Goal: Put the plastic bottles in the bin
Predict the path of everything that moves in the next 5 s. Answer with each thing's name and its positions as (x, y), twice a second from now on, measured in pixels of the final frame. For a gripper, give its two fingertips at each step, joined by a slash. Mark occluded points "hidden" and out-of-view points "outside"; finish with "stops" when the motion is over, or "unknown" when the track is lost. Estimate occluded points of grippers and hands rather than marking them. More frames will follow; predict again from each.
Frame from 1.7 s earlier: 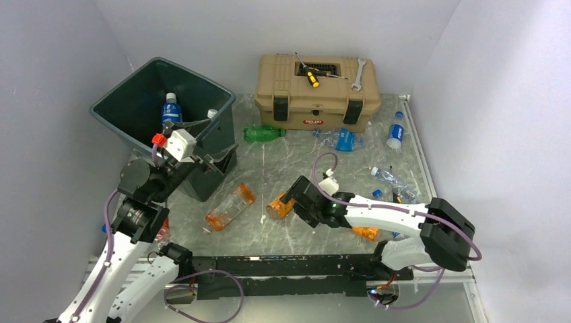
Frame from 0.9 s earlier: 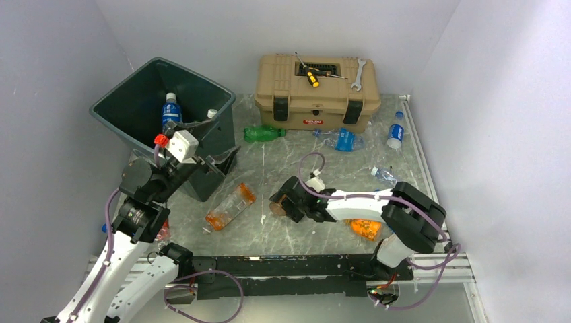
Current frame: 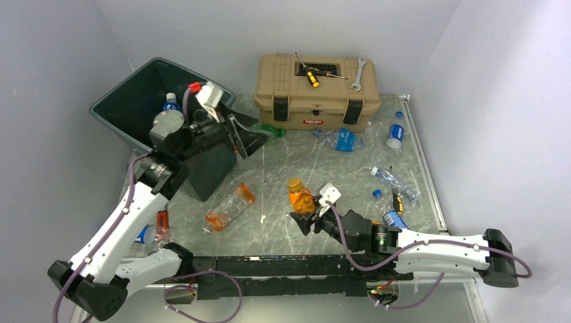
small orange juice bottle: (301, 197) (306, 192) (311, 187) (308, 176) (287, 122) (202, 92) (203, 111) (193, 129) (197, 129) stops
robot's left gripper: (259, 120)/(273, 135) (298, 157)/(311, 171) (307, 166)/(317, 177) (312, 171)/(318, 178) (285, 106)/(296, 116) (165, 46)/(183, 48) (199, 94)/(211, 94) (188, 110)/(200, 109) (161, 109)/(192, 105) (176, 86)/(207, 92) (205, 113)/(230, 130)
robot's right gripper: (291, 211)/(305, 197) (294, 199)/(310, 185) (296, 196)/(313, 182) (294, 198)/(316, 181) (300, 197)/(320, 176) (310, 192)/(334, 181) (321, 191)/(343, 185) (314, 196)/(338, 189) (311, 194)/(336, 187) (292, 195)/(317, 184) (265, 199)/(284, 184)

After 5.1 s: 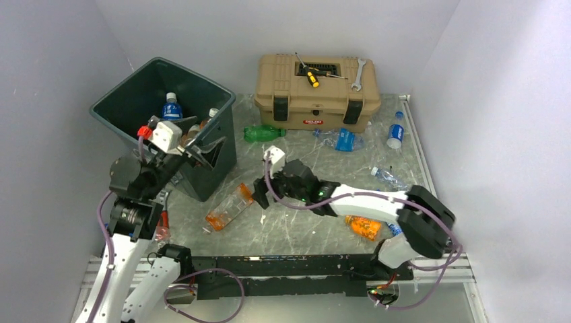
large clear bottle with orange label: (229, 208) (229, 208) (230, 210) (230, 209) (230, 212) (232, 223) (233, 226) (234, 227) (252, 224) (277, 184) (298, 168)
robot's left gripper: (198, 117)/(225, 136) (195, 121)/(224, 140) (196, 121)/(224, 139) (197, 120)/(226, 139) (197, 122)/(226, 141) (197, 122)/(225, 141) (197, 122)/(225, 141) (197, 122)/(226, 141) (194, 121)/(223, 138) (227, 115)/(247, 133) (263, 101)/(273, 112)
robot's right gripper: (251, 196)/(268, 179) (233, 190)/(246, 174) (246, 208)/(258, 191) (244, 201)/(258, 182) (231, 202)/(242, 184) (248, 228)/(259, 207) (232, 228)/(237, 200) (240, 233)/(241, 210) (263, 229)/(266, 217) (282, 199)/(289, 193) (292, 181)/(298, 177)

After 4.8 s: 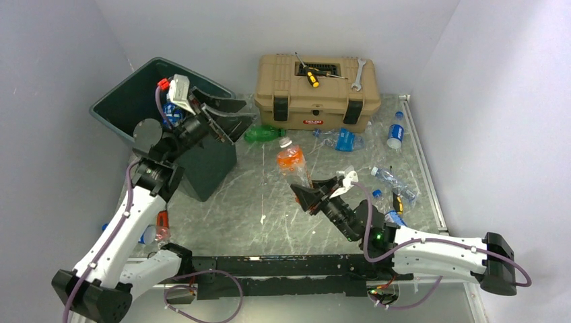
large clear bottle with orange label: (295, 170) (304, 164) (308, 162) (304, 165) (300, 162) (263, 128) (206, 96) (164, 105) (157, 122) (166, 130) (169, 134)
robot's left gripper: (245, 102)/(258, 115) (296, 128)/(306, 145) (307, 139)/(318, 157) (314, 147)/(316, 151) (312, 146)/(314, 151) (277, 109)/(283, 116) (191, 57)/(203, 60) (138, 68)/(148, 67) (137, 93)/(145, 90) (153, 109)/(160, 106) (161, 119)/(169, 115)
robot's right gripper: (291, 184)/(298, 180) (301, 173)/(306, 169) (299, 173)/(304, 169) (295, 176)/(300, 172) (284, 186)/(299, 171) (298, 185)/(316, 166) (309, 193)/(328, 177) (302, 199)/(322, 186) (306, 202)/(324, 189) (313, 201)/(332, 190) (340, 175)/(362, 170)

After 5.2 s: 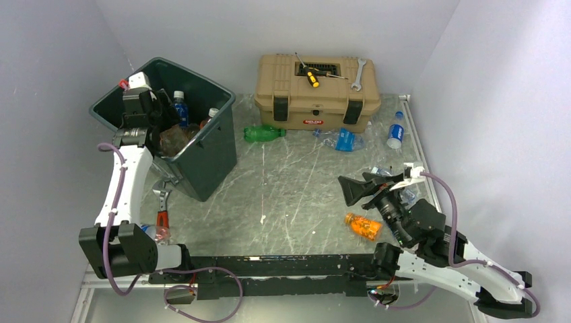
large clear bottle with orange label: (170, 137) (170, 134) (169, 131) (169, 129) (169, 129) (170, 129) (170, 129) (168, 128) (165, 126) (163, 125) (160, 124)
robot's left gripper: (158, 121)/(176, 113) (153, 103)/(181, 94) (217, 82)/(249, 94) (250, 126)/(270, 151) (242, 131)/(264, 155) (253, 139)/(273, 165) (225, 127)/(254, 145) (150, 141)/(187, 143) (151, 155)/(186, 160) (165, 160)/(198, 168) (162, 165)/(193, 174)
robot's right gripper: (340, 175)/(363, 172) (335, 177)/(360, 173) (320, 180)/(347, 175) (305, 196)/(332, 189) (314, 177)/(338, 179) (339, 160)/(358, 174) (261, 193)/(277, 187) (213, 226)/(226, 211) (173, 221)/(187, 205) (165, 232)/(180, 217) (159, 237)/(174, 220)

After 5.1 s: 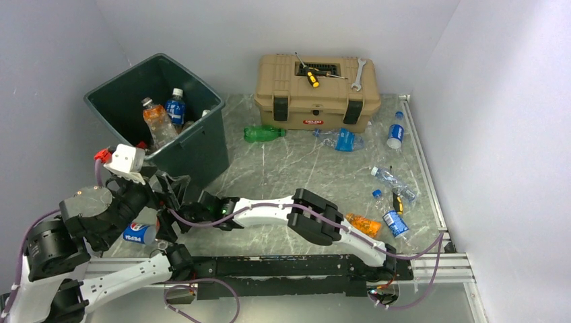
Pepsi bottle: (137, 233) (138, 234) (139, 236) (134, 259) (129, 285) (130, 287) stops
robot's left gripper: (159, 167)/(190, 175) (166, 169)/(196, 178) (169, 170)/(199, 179) (168, 169)/(198, 178) (166, 168)/(197, 175) (157, 174)/(191, 174) (223, 157)/(251, 171) (240, 166)/(261, 187) stops
robot's right gripper: (157, 239)/(171, 222) (153, 244)/(168, 229) (160, 241)/(169, 232) (185, 254)/(192, 246) (204, 251)/(213, 240) (219, 238)/(232, 223) (279, 185)/(298, 180) (341, 162)/(363, 173) (379, 163)/(399, 180) (373, 173)/(393, 186) (353, 166)/(373, 178)

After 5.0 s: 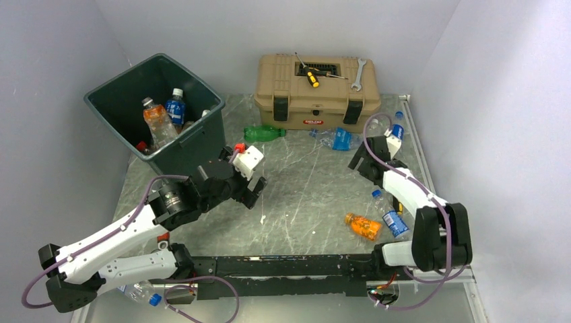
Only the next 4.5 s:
small orange juice bottle: (363, 227) (363, 227) (363, 227) (361, 230) (360, 234) (355, 241) (344, 244) (339, 245) (338, 248) (338, 250)
robot's right gripper: (356, 165)/(377, 177) (369, 184)/(390, 196) (353, 193)/(369, 200) (336, 178)/(360, 186) (334, 219)/(362, 223) (339, 234)/(364, 233) (311, 221)/(335, 221) (325, 224)/(353, 227) (318, 234)/(345, 235) (318, 242)/(345, 238)

